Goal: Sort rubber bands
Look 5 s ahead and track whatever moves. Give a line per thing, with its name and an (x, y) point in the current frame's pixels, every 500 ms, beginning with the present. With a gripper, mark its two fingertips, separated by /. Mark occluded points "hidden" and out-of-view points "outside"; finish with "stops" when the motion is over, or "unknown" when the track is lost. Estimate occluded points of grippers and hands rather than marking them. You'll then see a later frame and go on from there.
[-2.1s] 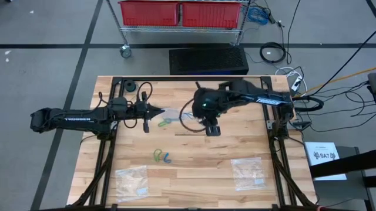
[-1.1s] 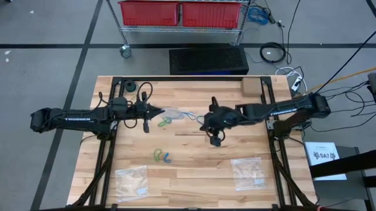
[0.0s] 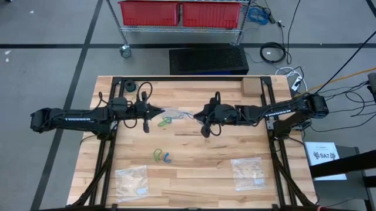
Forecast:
clear zip bag with rubber bands: (175, 114) (176, 114) (178, 114) (179, 113) (179, 114) (180, 116) (180, 117) stops
blue rubber band: (186, 115) (183, 115) (181, 115) hidden (176, 118) (177, 119) (177, 120) (178, 121) stops
robot's left gripper: (165, 110)/(165, 110) (167, 110)/(167, 110) (169, 111)/(169, 111) (169, 111)/(169, 111) (169, 111)/(169, 111) (169, 111)/(169, 111) (171, 114)/(171, 114) stops
robot's right gripper: (194, 116)/(194, 116) (188, 108)/(188, 108) (179, 110)/(179, 110) (176, 109)/(177, 107) (187, 110)/(188, 105) (206, 117)/(206, 117) (202, 124)/(202, 124) (199, 120)/(201, 114) (198, 118)/(198, 118) (207, 121)/(209, 116) (207, 119)/(208, 114)

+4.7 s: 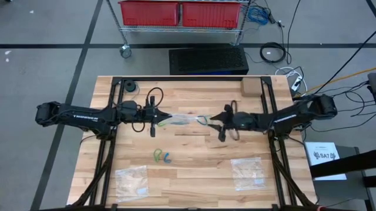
clear zip bag with rubber bands: (182, 119) (183, 118) (183, 117) (183, 117) (185, 117) (187, 118) (186, 118) (186, 118) (188, 119) (195, 123) (206, 139)
blue rubber band: (180, 123) (180, 122) (181, 122) (184, 122) (189, 122) (192, 123) (190, 123) (190, 122) (191, 122) hidden (211, 142)
robot's left gripper: (172, 116)/(172, 116) (172, 115)/(172, 115) (172, 115)/(172, 115) (170, 107)/(170, 108) (169, 105)/(171, 111) (177, 109)/(178, 117) (187, 111)/(187, 118) (187, 113)/(188, 117) stops
robot's right gripper: (208, 124)/(210, 119) (199, 119)/(200, 114) (197, 118)/(197, 116) (197, 117)/(197, 117) (200, 115)/(200, 115) (193, 115)/(193, 115) stops

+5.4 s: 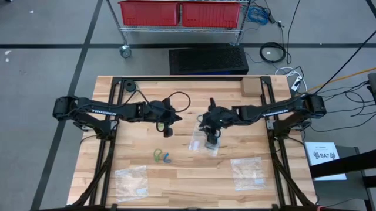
clear zip bag with rubber bands: (205, 139) (205, 139) (206, 141) (203, 147) (195, 130) (193, 125) (192, 121) (190, 120) stops
blue rubber band: (211, 143) (212, 141) (213, 140) (207, 148) hidden hidden hidden hidden (192, 123) (188, 123) (185, 123)
robot's right gripper: (199, 130)/(199, 127) (197, 135)/(196, 130) (195, 139)/(193, 135) (193, 136)/(193, 136) (193, 122)/(193, 122) (195, 115)/(195, 115) (192, 114)/(192, 114) (192, 114)/(192, 114) (190, 115)/(190, 112) (183, 117)/(183, 111) (182, 115)/(182, 113)

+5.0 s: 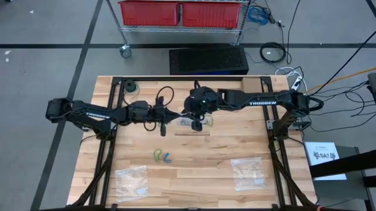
clear zip bag with rubber bands: (189, 120) (186, 120) (185, 118) (183, 117) (182, 117) (182, 116) (182, 116) (182, 112) (183, 103) (187, 102) (187, 101)
blue rubber band: (185, 123) (183, 122) (181, 121) (179, 119) (179, 119) (179, 120) (179, 120) (180, 115) (182, 106) (186, 106) (187, 106)
robot's left gripper: (181, 115)/(181, 115) (181, 114)/(181, 114) (181, 114)/(181, 114) (180, 113)/(180, 113) (177, 111)/(177, 111) (177, 111)/(177, 111) (177, 111)/(177, 111) (177, 109)/(177, 109) (178, 95)/(178, 95) (181, 91)/(183, 93) (177, 88)/(179, 91)
robot's right gripper: (182, 115)/(182, 113) (183, 113)/(183, 113) (187, 115)/(188, 115) (192, 117)/(192, 117) (196, 117)/(197, 117) (201, 116)/(201, 116) (202, 117)/(202, 114) (201, 119)/(202, 113) (204, 114)/(205, 108) (205, 113)/(206, 106) (211, 115)/(211, 114)

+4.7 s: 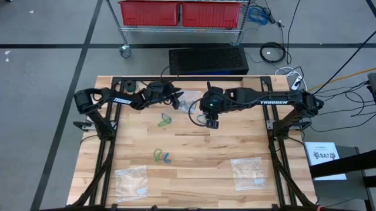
empty clear zip bag: (248, 173) (248, 173) (239, 162) (229, 151) (222, 142) (220, 141) (219, 138) (216, 135) (213, 126) (207, 124) (206, 123)
robot's left gripper: (181, 89)/(183, 93) (174, 84)/(177, 88) (176, 86)/(178, 90) (177, 86)/(179, 91) (178, 90)/(180, 94) (180, 97)/(181, 102) (181, 100)/(182, 106) (182, 104)/(183, 110) (185, 121)/(184, 128) (192, 121)/(190, 129) (193, 120)/(193, 124)
robot's right gripper: (204, 113)/(205, 107) (220, 128)/(220, 128) (235, 162)/(235, 162) (226, 156)/(226, 156) (215, 140)/(215, 140) (217, 155)/(217, 149) (216, 153)/(216, 150) (212, 144)/(212, 144) (207, 130)/(207, 130) (203, 127)/(203, 127) (202, 126)/(202, 126)

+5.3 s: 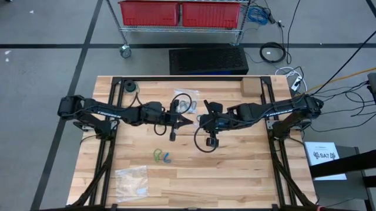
robot's right gripper: (202, 126)/(202, 126) (198, 124)/(199, 121) (196, 121)/(197, 117) (196, 121)/(197, 118) (197, 119)/(197, 119) (200, 121)/(200, 121) stops

